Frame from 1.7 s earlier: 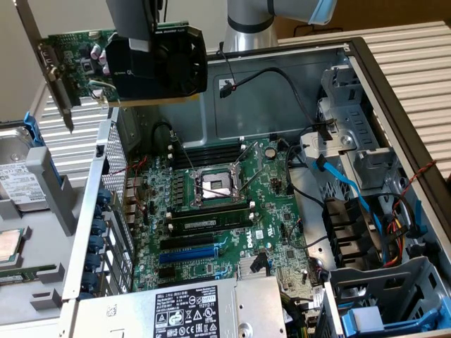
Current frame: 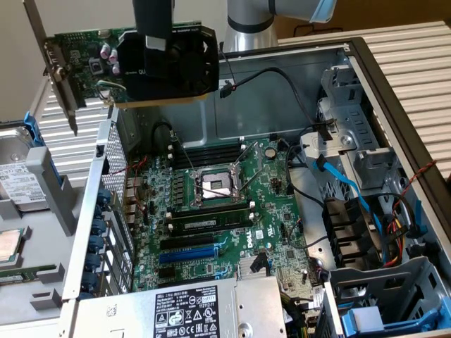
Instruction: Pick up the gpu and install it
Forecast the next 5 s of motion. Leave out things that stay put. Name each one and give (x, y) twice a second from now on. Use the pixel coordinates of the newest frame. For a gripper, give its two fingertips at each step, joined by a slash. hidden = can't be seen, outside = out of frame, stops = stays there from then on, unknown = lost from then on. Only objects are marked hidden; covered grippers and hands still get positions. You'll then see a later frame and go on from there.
green graphics card with black fan: (133, 67) (141, 70) (150, 74) (162, 81) (177, 93) (187, 102) (193, 109) (193, 115) (192, 120) (191, 126) (190, 131)
black two-finger gripper: (156, 77)/(156, 70) (165, 81)/(166, 73) (175, 84)/(175, 77) (188, 91)/(187, 84) (204, 103)/(204, 96) (217, 112)/(216, 105) (224, 120)/(223, 113) (223, 125)/(222, 118) (222, 130)/(220, 122) (220, 134)/(219, 127) (219, 139)/(218, 132)

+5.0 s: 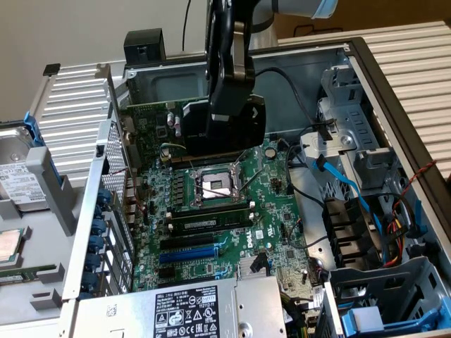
green graphics card with black fan: (190, 131) (190, 131) (190, 133) (191, 137) (191, 144) (187, 151) (183, 157) (181, 163) (183, 172) (184, 180) (186, 189)
black two-finger gripper: (219, 139)/(218, 132) (219, 139)/(218, 132) (219, 141)/(218, 134) (219, 145)/(218, 138) (219, 153)/(218, 146) (215, 159)/(214, 152) (210, 165)/(210, 158) (209, 172)/(209, 165) (210, 180)/(210, 173) (212, 189)/(211, 181) (214, 196)/(213, 189)

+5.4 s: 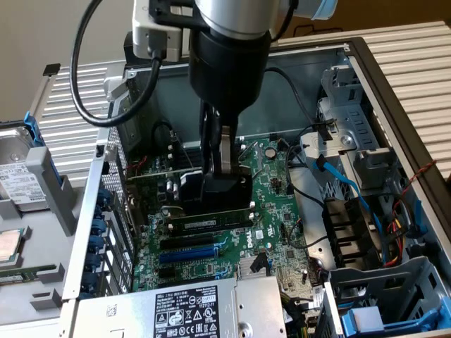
green graphics card with black fan: (187, 195) (187, 200) (187, 201) (187, 201) (187, 204) (187, 206) (187, 209) (188, 212) (188, 216) (189, 220) (190, 223)
black two-finger gripper: (214, 202)/(214, 195) (215, 207)/(214, 200) (215, 208)/(214, 201) (215, 208)/(214, 201) (215, 211)/(214, 204) (215, 213)/(214, 206) (215, 216)/(214, 209) (215, 219)/(214, 212) (215, 222)/(214, 215) (216, 225)/(215, 218) (216, 229)/(215, 222)

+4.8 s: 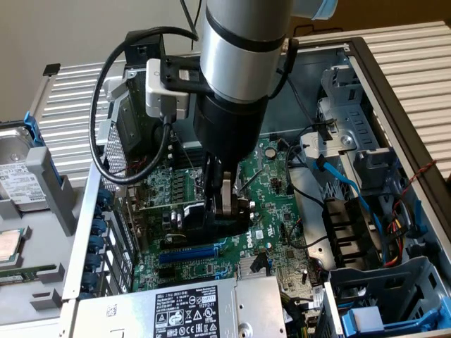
green graphics card with black fan: (190, 223) (190, 224) (190, 224) (190, 225) (187, 226) (181, 227) (180, 228) (180, 228) stops
black two-finger gripper: (216, 228)/(215, 221) (216, 229)/(215, 222) (216, 230)/(216, 223) (216, 230)/(216, 223) (211, 231)/(210, 224) (205, 232)/(204, 225) (204, 233)/(203, 226) (204, 234)/(203, 227) stops

